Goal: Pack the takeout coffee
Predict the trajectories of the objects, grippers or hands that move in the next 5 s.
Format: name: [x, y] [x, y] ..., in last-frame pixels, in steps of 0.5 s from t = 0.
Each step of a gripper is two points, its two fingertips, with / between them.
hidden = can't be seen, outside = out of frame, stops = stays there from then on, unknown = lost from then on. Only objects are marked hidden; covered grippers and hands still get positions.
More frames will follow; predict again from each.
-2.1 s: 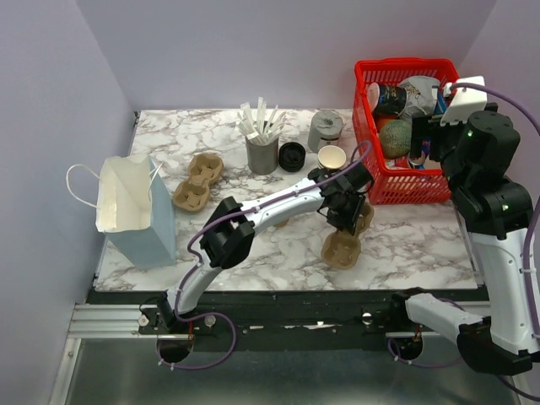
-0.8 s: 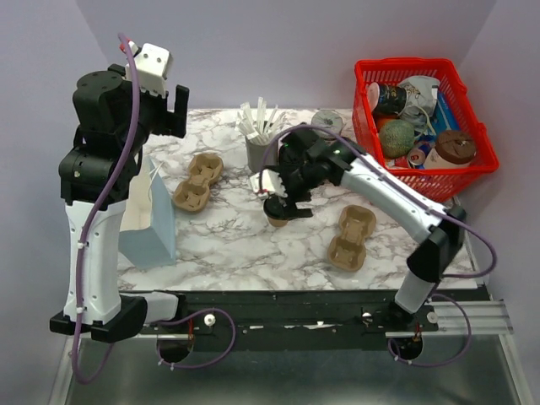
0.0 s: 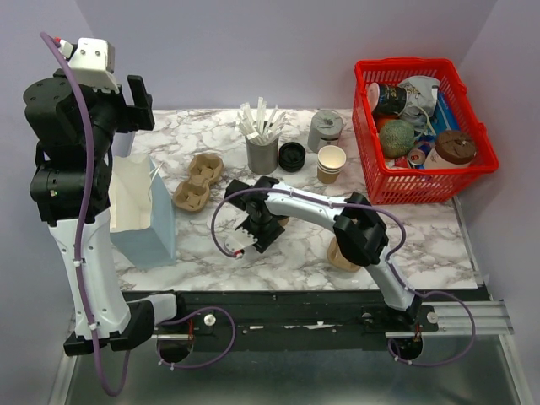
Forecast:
light blue paper bag: [138, 211] [138, 211] [138, 211] [138, 211] [138, 211] [138, 211] [138, 211] [132, 198] [155, 172] [214, 172] [245, 202]
coffee cup with black lid: [277, 212] [288, 204] [299, 193] [304, 188] stops
robot's left gripper: [106, 91]/[148, 95] [109, 93]/[149, 95] [111, 90]/[151, 92] [19, 143]/[73, 140] [46, 186]/[80, 186] [73, 200]/[100, 197] [93, 207]/[115, 203] [100, 194]/[100, 194] [119, 151]/[119, 151] [202, 157]/[202, 157] [231, 179]/[231, 179]
robot's right gripper: [275, 240]/[261, 229] [291, 227]/[281, 218] [305, 216]/[296, 205] [280, 205]/[274, 183] [271, 206]/[267, 183] [271, 207]/[268, 185] [273, 209]/[271, 187] [285, 214]/[283, 191] [319, 212]/[321, 190] [348, 236]/[354, 217] [360, 240]/[355, 221]

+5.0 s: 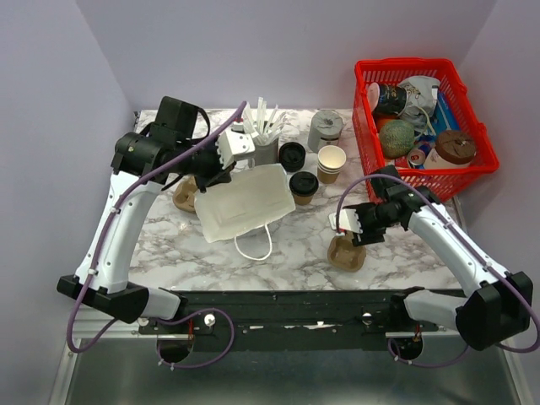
light blue paper bag: [245, 202] [241, 204] [241, 211] [241, 218] [238, 221] [235, 224] [235, 223] [238, 225] stops
brown cardboard cup carrier: [352, 238] [352, 238] [350, 236] [348, 235] [348, 237] [348, 239] [367, 248] [368, 250] stops
robot's left gripper: [231, 179]/[231, 179] [232, 181]/[232, 181] [230, 191]/[230, 191] [230, 195]/[230, 195] [226, 199]/[226, 199] [224, 202]/[224, 202] [223, 202]/[223, 202] [223, 205]/[223, 205] stops
robot's right gripper: [360, 240]/[355, 221] [360, 244]/[348, 230] [363, 246]/[350, 233] [360, 239]/[348, 227] [359, 257]/[350, 248] [334, 262]/[329, 258] [299, 227]/[295, 221] [356, 243]/[349, 227] [370, 260]/[361, 245] stops

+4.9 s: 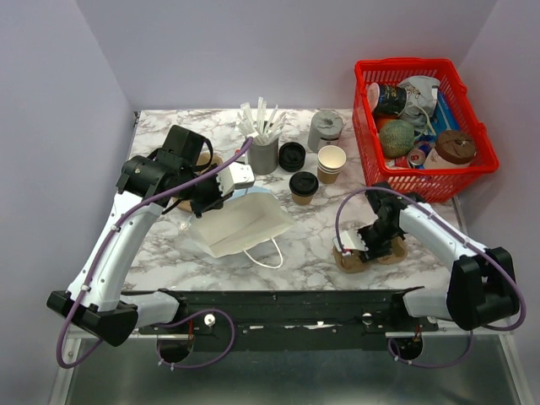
light blue paper bag: [240, 222] [240, 222] [240, 221] [241, 222] [243, 230] [245, 232] [250, 232] [254, 233] [255, 233] [258, 232] [264, 232]
brown cardboard cup carrier: [370, 251] [370, 251] [371, 251] [366, 237] [337, 168] [285, 198] [261, 226] [254, 235] [253, 238] [259, 238] [265, 237]
robot's left gripper: [223, 207]/[223, 207] [223, 207]/[223, 207] [224, 207]/[224, 207] [225, 208]/[225, 208] [234, 213]/[234, 213] [239, 207]/[239, 207] [245, 209]/[245, 209] [248, 210]/[248, 210] [248, 210]/[248, 210] [249, 211]/[249, 211] [252, 214]/[252, 214]
robot's right gripper: [371, 258]/[364, 245] [372, 258]/[365, 243] [370, 257]/[366, 245] [369, 248]/[367, 239] [349, 165]/[351, 150] [284, 211]/[279, 196] [268, 232]/[262, 218] [261, 239]/[254, 226] [256, 242]/[250, 230] [263, 241]/[257, 230] [269, 239]/[262, 229]

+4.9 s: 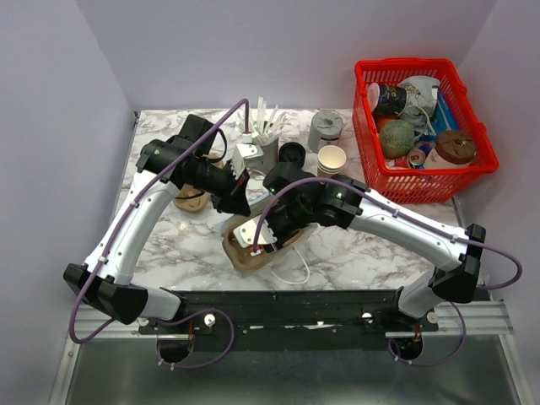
light blue paper bag: [262, 231] [272, 234] [274, 230] [275, 232] [276, 233] [279, 234] [277, 237] [272, 240] stops
brown cardboard cup carrier: [262, 237] [275, 239] [279, 236] [281, 234] [282, 233] [286, 234] [283, 235] [277, 235] [273, 237] [274, 240] [276, 244]
robot's left gripper: [251, 213]/[251, 213] [259, 212]/[259, 212] [261, 214]/[262, 216] [259, 201]/[265, 209] [256, 195]/[264, 205] [254, 192]/[263, 202] [253, 191]/[262, 201] [249, 189]/[258, 198] [247, 186]/[256, 195] stops
robot's right gripper: [266, 239]/[260, 228] [277, 237]/[269, 227] [278, 239]/[270, 230] [275, 239]/[268, 229] [279, 234]/[273, 225] [287, 239]/[281, 230] [282, 238]/[276, 229] [276, 241]/[269, 232] [274, 243]/[266, 235] [277, 249]/[269, 242] [279, 256]/[271, 249]

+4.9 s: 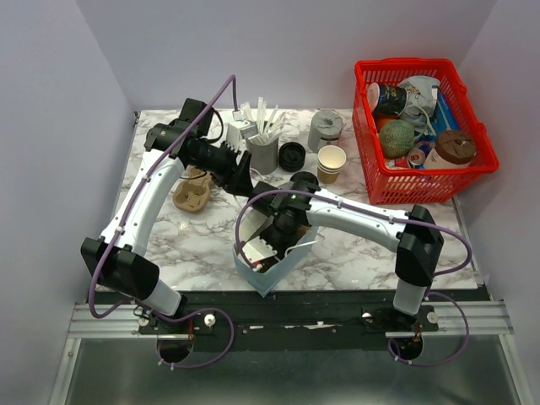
light blue paper bag: [274, 243] [274, 240] [272, 241] [269, 242] [268, 242] [268, 240] [268, 235] [267, 223] [262, 217] [257, 208] [256, 208]
brown cardboard cup carrier: [276, 244] [275, 244] [275, 243] [275, 241] [275, 240] [273, 236] [270, 233] [267, 232] [262, 224] [259, 219] [257, 220]
robot's left gripper: [246, 186]/[256, 195] [245, 188]/[255, 196] [244, 190]/[254, 198] [243, 188]/[252, 198] [248, 187]/[252, 191] [250, 193]/[256, 201] [255, 205]/[255, 205] [256, 201]/[256, 201] [254, 195]/[256, 198] [247, 178]/[254, 188] [245, 177]/[252, 186]
robot's right gripper: [280, 255]/[272, 248] [277, 256]/[270, 249] [279, 259]/[270, 250] [286, 257]/[265, 235] [286, 252]/[267, 227] [286, 255]/[269, 229] [283, 253]/[269, 230] [277, 246]/[267, 229] [269, 230]/[257, 201] [300, 237]/[290, 202] [292, 228]/[284, 197]

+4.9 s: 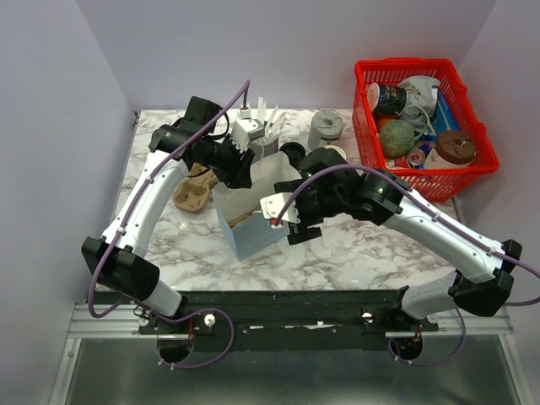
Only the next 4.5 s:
light blue paper bag: [256, 208] [256, 208] [258, 209] [256, 190] [254, 187] [236, 224] [234, 222] [234, 222] [239, 206] [249, 214]
brown cardboard cup carrier: [257, 220] [257, 220] hidden hidden hidden [239, 235] hidden hidden [240, 214] [247, 216]
robot's left gripper: [245, 177]/[252, 186] [245, 178]/[251, 187] [247, 182]/[247, 182] [243, 153]/[243, 153] [244, 149]/[244, 149] [234, 148]/[249, 172] [222, 147]/[240, 174] [215, 180]/[227, 196] [222, 184]/[222, 184] [243, 201]/[243, 201]
robot's right gripper: [291, 230]/[283, 199] [294, 223]/[285, 192] [283, 202]/[283, 202] [275, 176]/[275, 176] [274, 177]/[274, 177] [279, 207]/[271, 169] [279, 209]/[273, 171] [279, 211]/[273, 173] [280, 209]/[276, 172] [289, 213]/[287, 176]

